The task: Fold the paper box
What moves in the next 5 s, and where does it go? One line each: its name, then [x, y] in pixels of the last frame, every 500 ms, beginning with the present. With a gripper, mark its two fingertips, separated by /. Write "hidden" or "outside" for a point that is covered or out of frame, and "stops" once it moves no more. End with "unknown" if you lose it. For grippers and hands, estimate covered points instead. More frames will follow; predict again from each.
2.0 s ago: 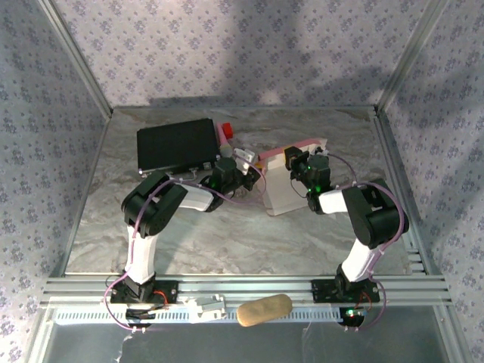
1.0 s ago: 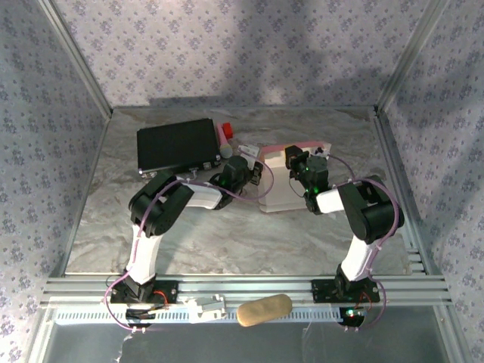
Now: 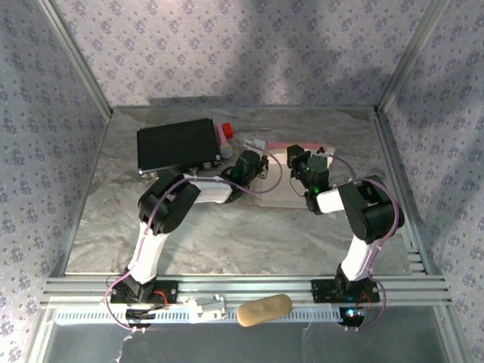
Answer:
pink and white paper box: [293, 175] [293, 175] [293, 174] [292, 172] [281, 174] [272, 179] [271, 183] [271, 185] stops
robot's left gripper: [262, 156]/[263, 156] [263, 156]/[263, 156] [260, 155]/[265, 156] [261, 157]/[262, 157] [249, 163]/[249, 163] [235, 161]/[235, 161] [235, 168]/[235, 168] stops
robot's right gripper: [287, 147]/[287, 147] [287, 146]/[287, 147] [285, 147]/[285, 147] [285, 147]/[285, 147] [286, 143]/[288, 157] [303, 125]/[310, 135] [296, 135]/[305, 145] [293, 145]/[302, 154] [290, 146]/[294, 150] [298, 153]/[307, 162] [297, 181]/[306, 188]

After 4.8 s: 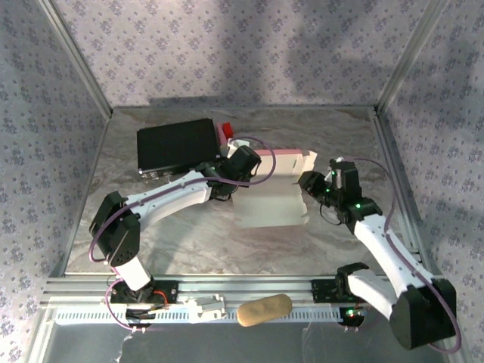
pink and white paper box: [271, 187] [271, 187] [271, 187] [271, 185] [271, 184] [271, 183] [269, 179] [258, 164] [257, 158] [251, 153] [248, 151]
robot's left gripper: [237, 168]/[238, 168] [238, 167]/[238, 167] [238, 167]/[239, 167] [238, 166]/[239, 166] [238, 166]/[239, 166] [237, 165]/[238, 166] [237, 164]/[238, 164] [223, 150]/[224, 150] [233, 141]/[233, 141] [228, 130]/[228, 130] [229, 134]/[230, 134]
robot's right gripper: [301, 178]/[308, 184] [295, 177]/[304, 183] [296, 173]/[305, 179] [295, 173]/[302, 177] [290, 173]/[296, 176] [284, 173]/[290, 175] [288, 169]/[296, 172] [323, 153]/[328, 157] [306, 146]/[309, 147] [299, 139]/[303, 140] [286, 141]/[290, 140]

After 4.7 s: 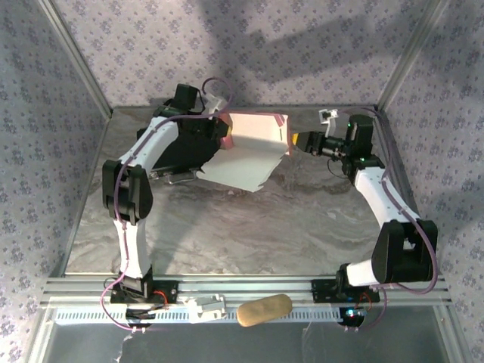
robot's left gripper: [229, 132]/[229, 132] [229, 134]/[230, 134] [229, 134]/[230, 135] [229, 135]/[230, 135] [229, 135]/[230, 135] [227, 137]/[228, 138] [226, 139]/[226, 139] [228, 139]/[229, 140] [230, 141]/[230, 141] stops
robot's right gripper: [292, 137]/[296, 137] [284, 143]/[288, 142] [285, 143]/[291, 141] [282, 137]/[287, 135] [277, 136]/[282, 134] [270, 140]/[278, 137] [276, 138]/[280, 137] [282, 138]/[282, 138] [285, 136]/[285, 136] [286, 137]/[286, 137] [286, 138]/[290, 137]

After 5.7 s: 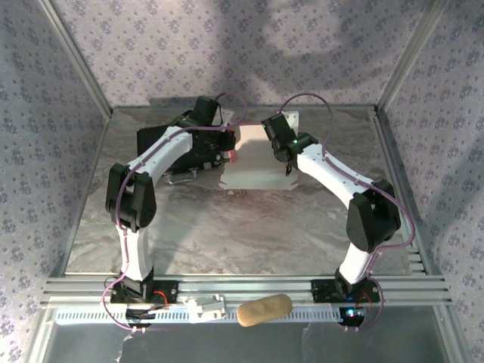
pink and white paper box: [259, 157] [259, 158] [261, 159] [260, 160] [257, 163] [255, 166] [253, 169] [255, 167] stops
robot's left gripper: [232, 145]/[233, 145] [233, 146]/[234, 146] [234, 146]/[235, 146] [236, 146]/[236, 146] [234, 147]/[236, 148] [233, 147]/[234, 147] [233, 147]/[233, 147] [227, 145]/[234, 146] [230, 144]/[233, 144] [230, 144]/[231, 144] [221, 139]/[237, 142]
robot's right gripper: [289, 140]/[295, 140] [290, 142]/[295, 142] [294, 143]/[294, 144] [295, 144]/[295, 144] [293, 149]/[293, 149] [291, 151]/[291, 151] [292, 153]/[292, 153] [293, 156]/[293, 156] [292, 155]/[292, 155] [290, 156]/[290, 156] [293, 158]/[294, 158]

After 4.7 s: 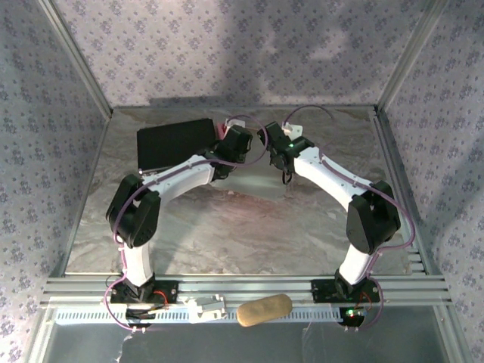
pink and white paper box: [253, 166] [258, 166] [258, 166] [259, 166] [260, 166] [261, 167] [260, 167] [260, 167] [261, 168] [264, 169] [269, 172]
robot's left gripper: [230, 143]/[231, 144] [222, 133]/[238, 136] [227, 144]/[241, 147] [230, 149]/[240, 151] [231, 146]/[242, 148] [239, 150]/[239, 150] [234, 147]/[234, 147] [234, 146]/[234, 146] [233, 145]/[236, 145] [216, 135]/[234, 134] [222, 188]/[242, 179]
robot's right gripper: [290, 156]/[291, 156] [295, 159]/[296, 159] [297, 160]/[297, 160] [296, 159]/[297, 159] [297, 160]/[297, 160] [296, 161]/[296, 161] [294, 160]/[294, 160] [295, 159]/[295, 159] [296, 160]/[297, 160] [303, 170]/[303, 170] [307, 175]/[307, 175]

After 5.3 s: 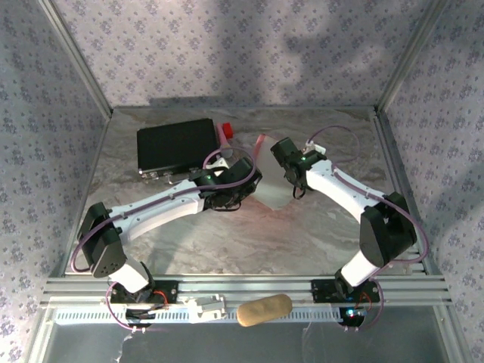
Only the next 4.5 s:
pink and white paper box: [269, 172] [271, 175] [270, 181] [264, 189] [245, 192] [247, 184] stops
robot's left gripper: [235, 194]/[247, 185] [242, 194]/[242, 194] [236, 183]/[236, 183] [248, 159]/[248, 159] [249, 162]/[249, 162] [243, 140]/[249, 152] [199, 166]/[210, 171] [211, 168]/[219, 172] [218, 170]/[221, 171] [218, 168]/[219, 168]
robot's right gripper: [306, 175]/[307, 175] [306, 177]/[307, 178] [297, 171]/[315, 181] [304, 165]/[319, 174] [294, 170]/[308, 176] [288, 169]/[304, 171] [279, 165]/[292, 162] [271, 168]/[281, 164] [272, 167]/[277, 165] [273, 167]/[274, 167]

